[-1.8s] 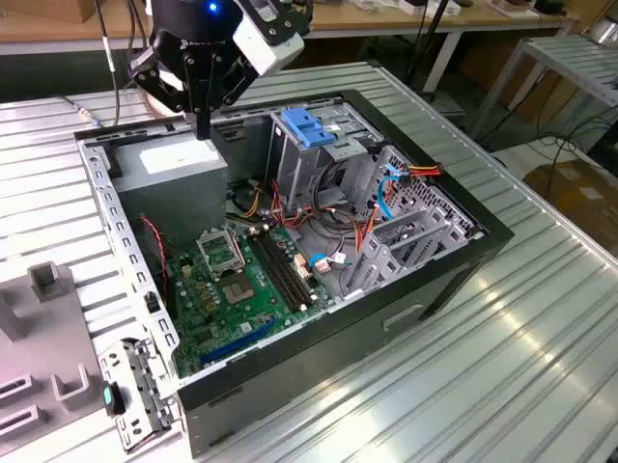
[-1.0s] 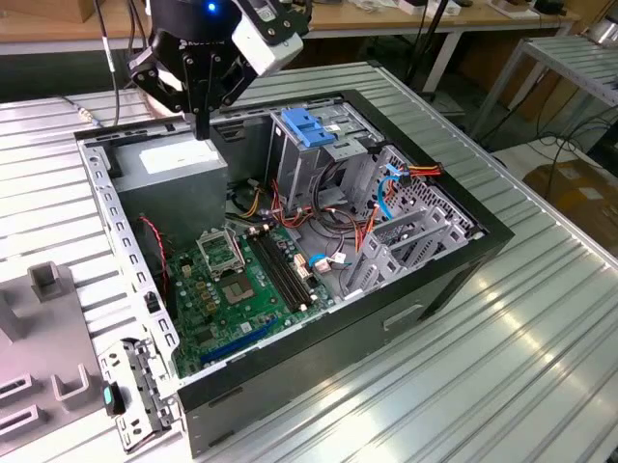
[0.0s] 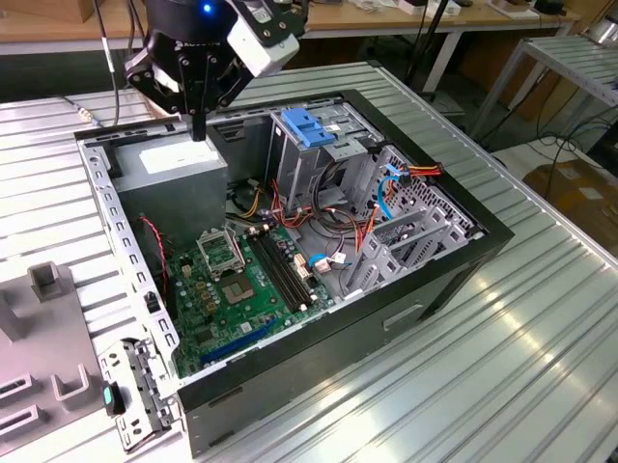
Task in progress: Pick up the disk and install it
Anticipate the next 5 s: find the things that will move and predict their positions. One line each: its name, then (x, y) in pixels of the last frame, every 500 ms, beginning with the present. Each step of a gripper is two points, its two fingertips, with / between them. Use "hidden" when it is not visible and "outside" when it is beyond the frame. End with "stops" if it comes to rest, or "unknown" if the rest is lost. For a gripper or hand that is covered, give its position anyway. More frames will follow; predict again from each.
gripper: (202, 140)/(202, 140) (201, 141)/(201, 141) (201, 141)/(200, 141) (200, 141)/(199, 141) (199, 142)/(199, 142) (198, 142)/(198, 142) (196, 143)/(196, 143) (193, 143)/(193, 143) (190, 144)/(189, 144) (186, 144)/(186, 145) (183, 145)/(183, 145)

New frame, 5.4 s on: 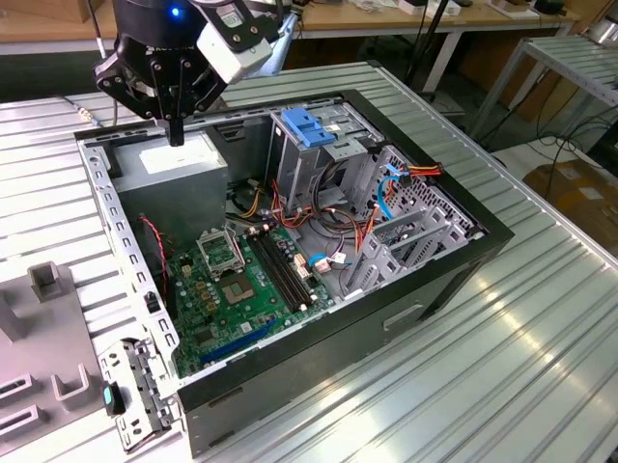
gripper: (180, 146)/(180, 146) (177, 147)/(177, 147) (174, 147)/(174, 147) (172, 148)/(171, 148) (169, 149)/(168, 149) (165, 150)/(164, 150) (163, 151)/(162, 151) (160, 151)/(160, 151) (158, 152)/(157, 152) (155, 153)/(154, 153) (152, 154)/(152, 154)

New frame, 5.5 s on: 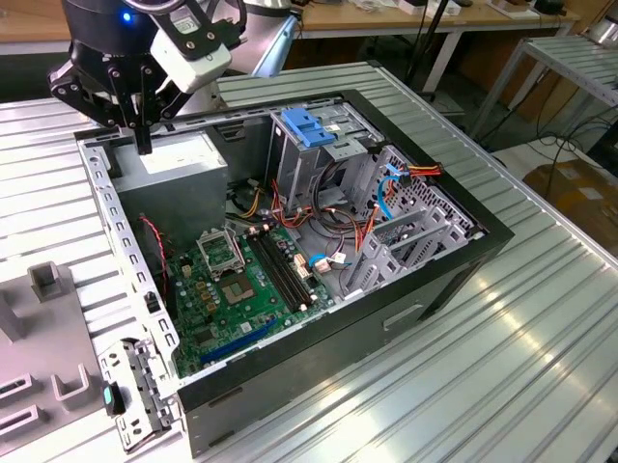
gripper: (150, 154)/(149, 154) (147, 155)/(147, 155) (145, 155)/(145, 156) (143, 156)/(142, 156) (141, 157)/(140, 157) (135, 158)/(134, 158) (121, 161)/(121, 161) (107, 164)/(106, 164) (98, 166)/(98, 166) (91, 167)/(90, 167) (82, 169)/(81, 169)

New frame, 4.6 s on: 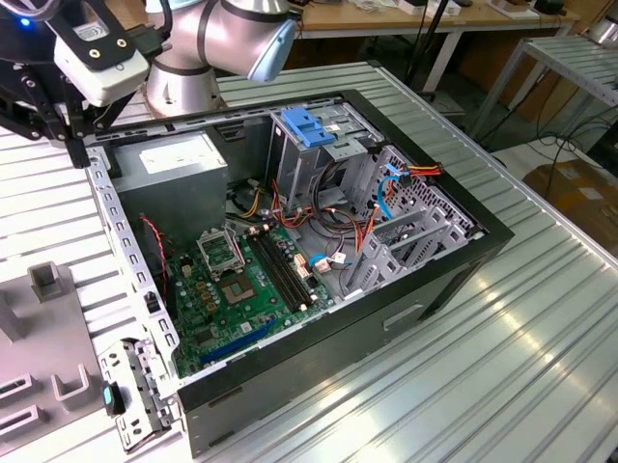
gripper: (89, 168)/(89, 168) (81, 170)/(80, 170) (72, 172)/(72, 172) (65, 173)/(65, 173) (56, 175)/(55, 175) (47, 177)/(46, 177) (37, 179)/(36, 180) (27, 182)/(26, 182) outside outside outside

